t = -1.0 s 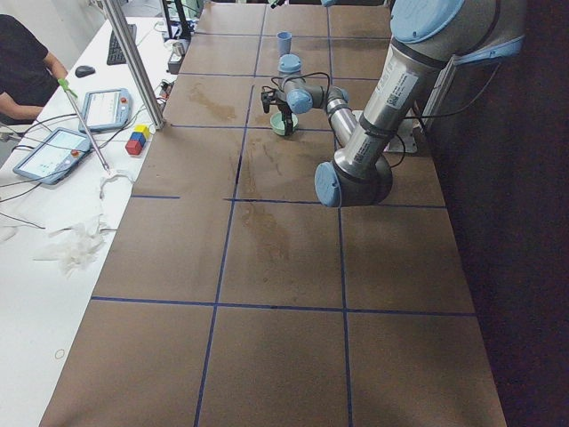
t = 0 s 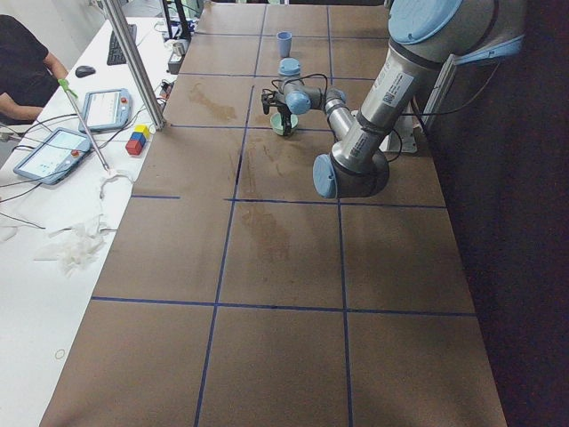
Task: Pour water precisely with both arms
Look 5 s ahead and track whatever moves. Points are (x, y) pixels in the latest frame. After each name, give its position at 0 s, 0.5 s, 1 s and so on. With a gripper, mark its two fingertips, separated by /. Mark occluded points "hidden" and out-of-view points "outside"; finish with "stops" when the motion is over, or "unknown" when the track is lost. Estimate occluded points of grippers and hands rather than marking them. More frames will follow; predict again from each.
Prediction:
light green bowl: (284, 124) (283, 123) (283, 123) (283, 122) (279, 128) (275, 135) (270, 147) (265, 172) (263, 201) hidden hidden
robot's left gripper: (287, 136)/(285, 126) (289, 137)/(288, 132) (289, 136)/(289, 135) (286, 133)/(286, 132) (284, 135)/(284, 135) (281, 143)/(281, 142) (275, 158)/(275, 157) (270, 183)/(270, 183) (268, 215)/(268, 214) (265, 238)/(265, 237) (264, 249)/(264, 248)

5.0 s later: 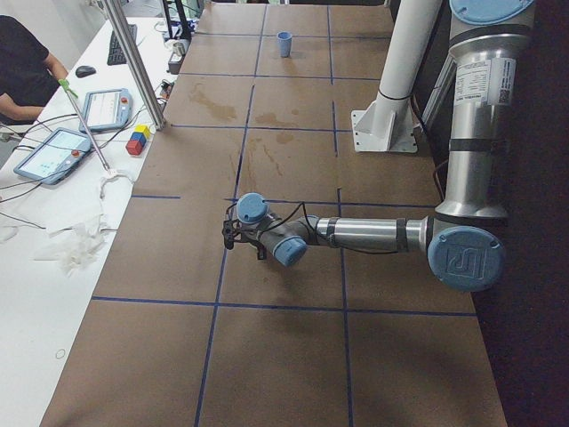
robot's left gripper: (264, 249)/(264, 248) (266, 258)/(266, 257) (268, 262)/(268, 259) (263, 270)/(260, 248) (256, 263)/(253, 236) (253, 269)/(256, 240) (248, 286)/(255, 256) (258, 289)/(265, 258) (269, 303)/(278, 272) (281, 308)/(289, 276) (283, 304)/(291, 273)

